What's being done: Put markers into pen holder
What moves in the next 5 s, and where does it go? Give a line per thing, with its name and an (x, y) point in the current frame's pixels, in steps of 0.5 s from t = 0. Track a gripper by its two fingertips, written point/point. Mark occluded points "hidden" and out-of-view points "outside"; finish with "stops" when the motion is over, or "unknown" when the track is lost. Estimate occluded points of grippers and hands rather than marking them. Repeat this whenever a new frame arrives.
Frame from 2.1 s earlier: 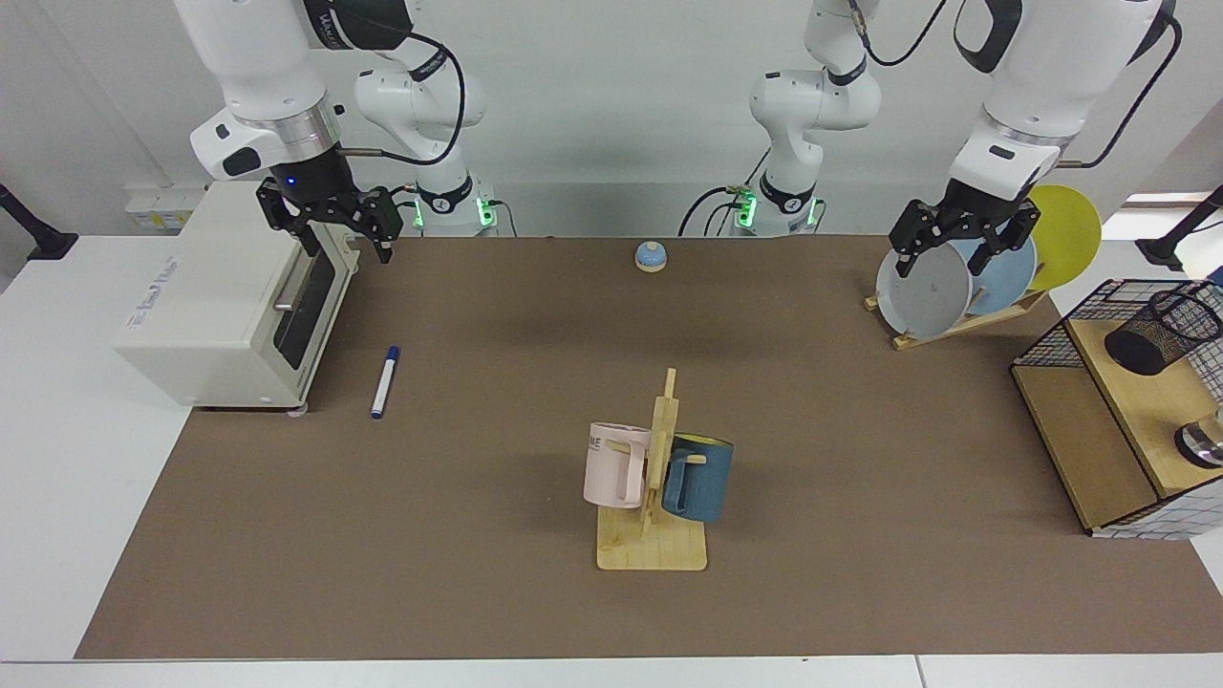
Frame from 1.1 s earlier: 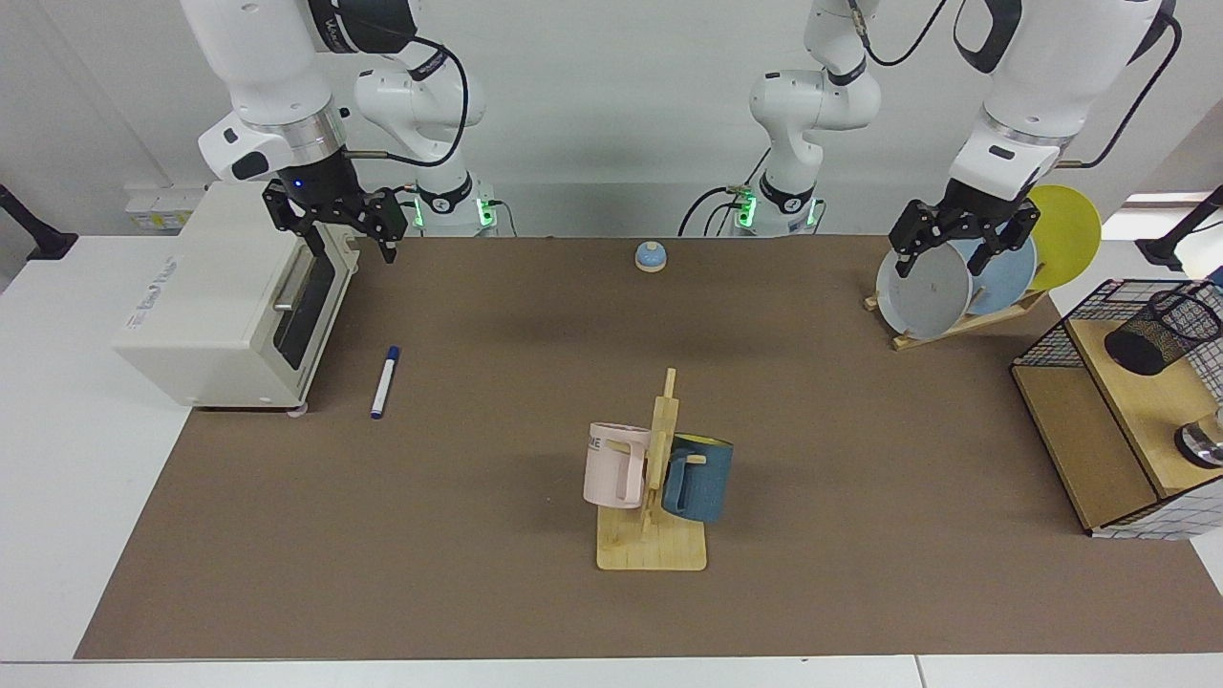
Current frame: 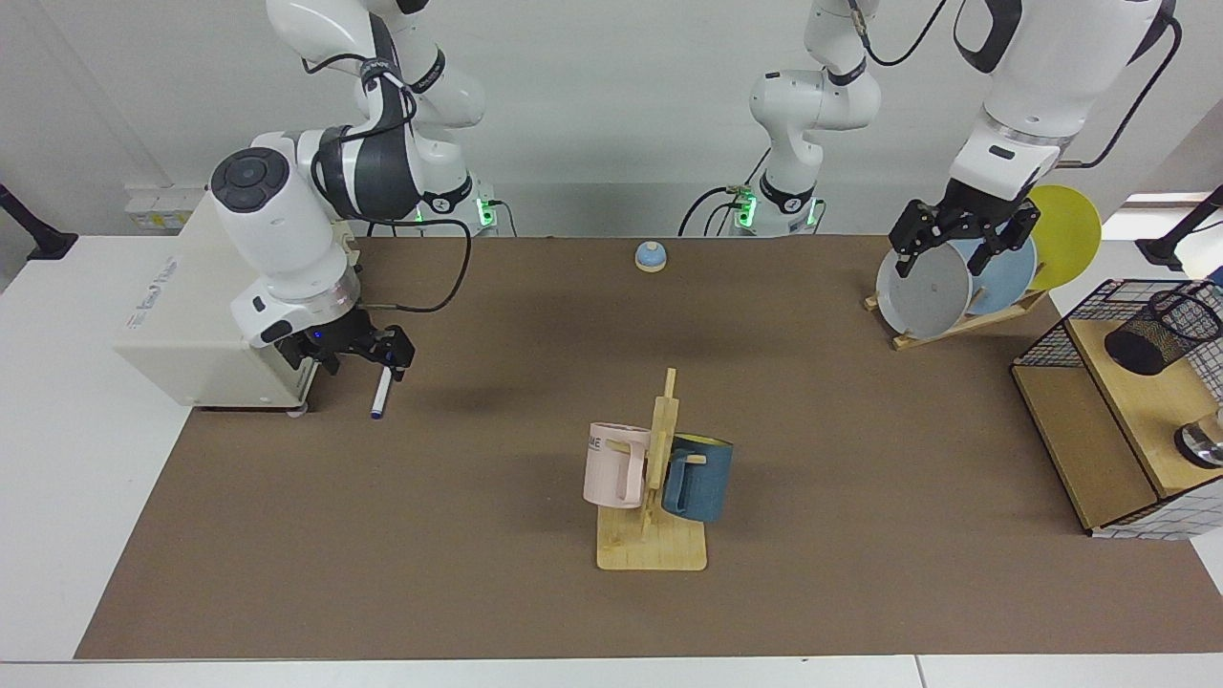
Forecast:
white marker with blue cap: (384, 382) (384, 382) (384, 382) (384, 382) (384, 382) (387, 381) (400, 364) (423, 336) (477, 301) (544, 264) (585, 244)
robot's left gripper: (903, 274)/(971, 272) (903, 274)/(971, 272) (903, 274)/(971, 272) (903, 274)/(971, 272) (903, 274)/(971, 272) (903, 274)/(971, 272) (903, 274)/(971, 272) (903, 274)/(971, 272) (903, 274)/(971, 272) (903, 274)/(971, 272) (868, 270)/(937, 273)
robot's right gripper: (338, 371)/(399, 376) (361, 383)/(416, 388) (369, 400)/(420, 404) (356, 410)/(407, 414) (361, 413)/(401, 417) (381, 417)/(390, 417) (380, 407)/(391, 408) (421, 366)/(432, 365) (470, 333)/(480, 333) (525, 298)/(535, 299) (560, 281)/(570, 283)

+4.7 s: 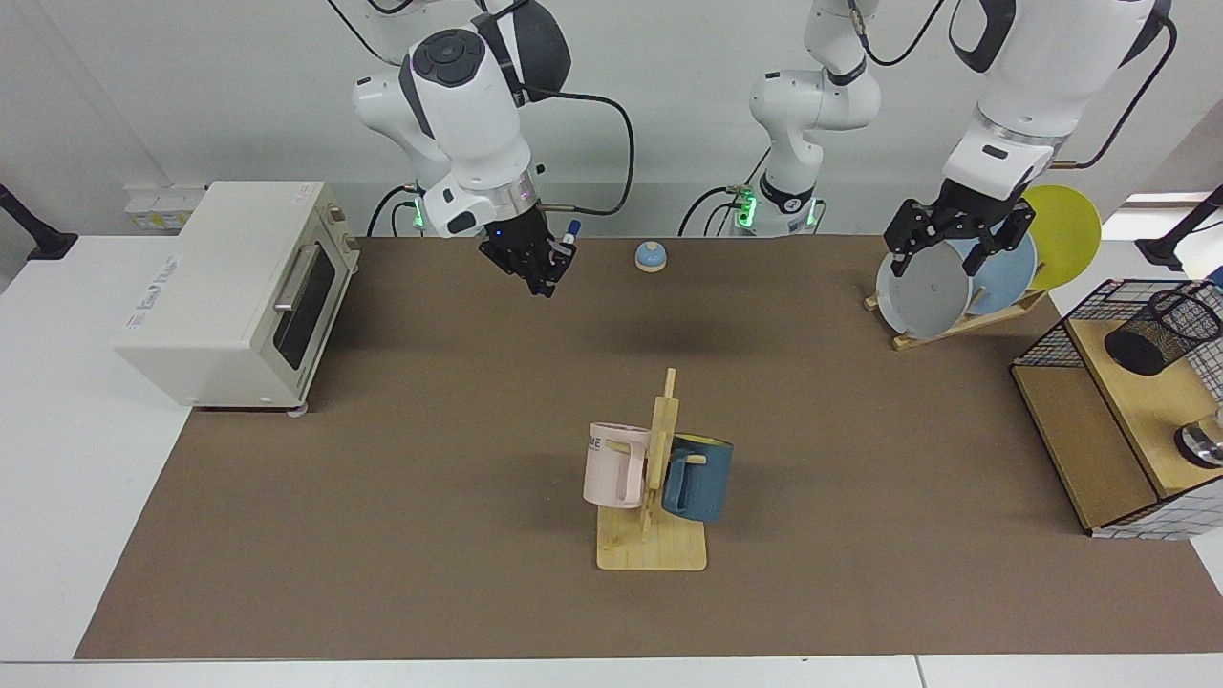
white marker with blue cap: (562, 256) (600, 236) (634, 226) (660, 222) (671, 226) (673, 227) (675, 225) (676, 224) (676, 224) (677, 224) (687, 236)
robot's left gripper: (898, 274)/(966, 272) (833, 263)/(903, 274) (787, 237)/(844, 276) (750, 202)/(790, 254) (696, 173)/(724, 226) (682, 174)/(709, 224) (676, 187)/(699, 228) (678, 197)/(695, 228) (687, 214)/(693, 223) (686, 213)/(692, 223) (705, 222)/(711, 231)
robot's right gripper: (539, 291)/(549, 293) (575, 271)/(585, 273) (605, 253)/(613, 257) (614, 254)/(621, 259) (624, 256)/(630, 262) (627, 255)/(632, 261) (633, 251)/(638, 257) (633, 250)/(638, 257) (632, 247)/(637, 254) (624, 237)/(643, 259) (546, 244)/(595, 262)

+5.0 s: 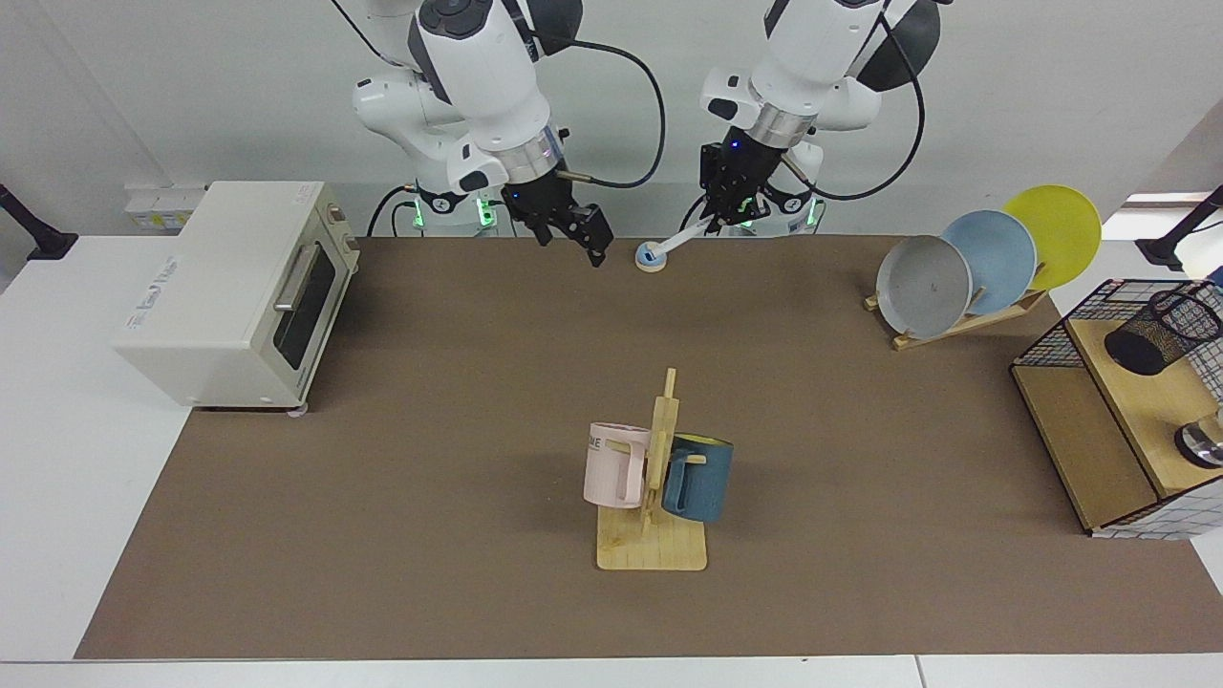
white marker with blue cap: (686, 235) (758, 261) (864, 277) (978, 293) (1109, 297) (1189, 287) (1213, 298) (1217, 316) (1183, 336) (1170, 333) (1166, 331)
robot's left gripper: (704, 222)/(710, 231) (773, 244)/(781, 252) (896, 261)/(906, 268) (998, 270)/(1007, 277) (1161, 272)/(1169, 281) outside outside outside outside outside (1118, 269)/(1187, 306)
robot's right gripper: (549, 243)/(598, 262) (404, 271)/(469, 277) (360, 265)/(426, 272) (349, 266)/(415, 273) (345, 267)/(410, 275) (355, 263)/(419, 270) stops

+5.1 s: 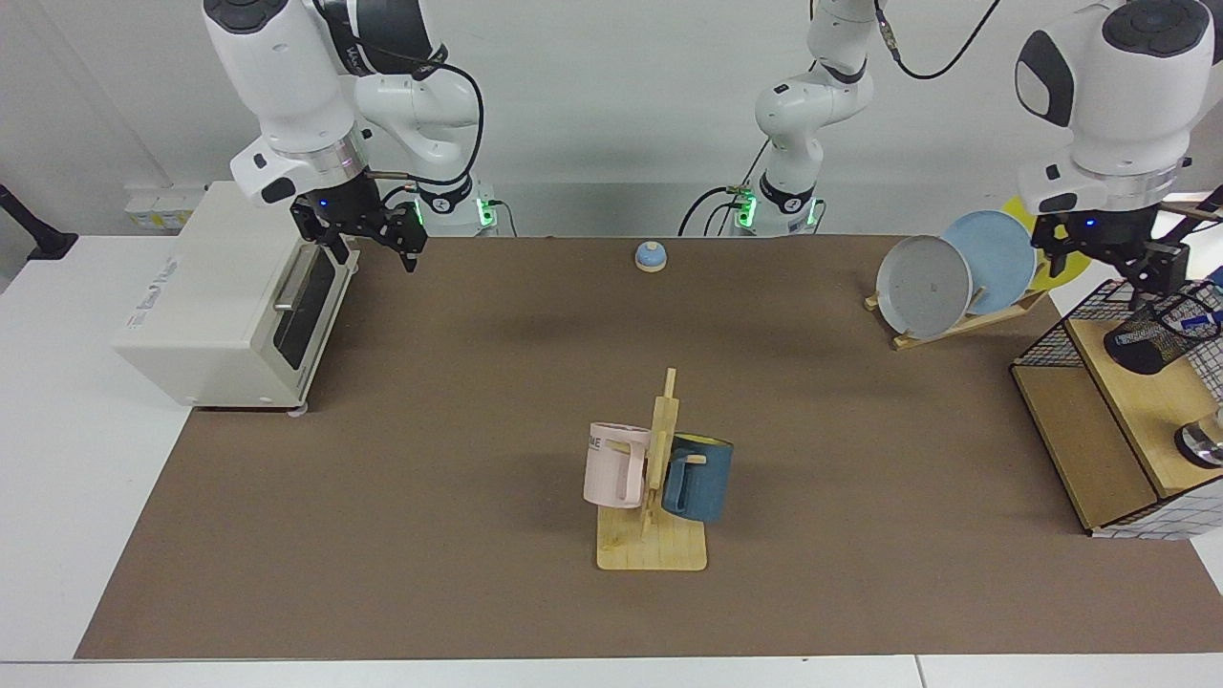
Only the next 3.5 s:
robot's left gripper: (1061, 275)/(1137, 305) (920, 290)/(994, 300) (866, 287)/(930, 283) (869, 274)/(931, 267) (870, 273)/(932, 266) (871, 267)/(934, 260) (883, 267)/(945, 260) (883, 267)/(945, 260)

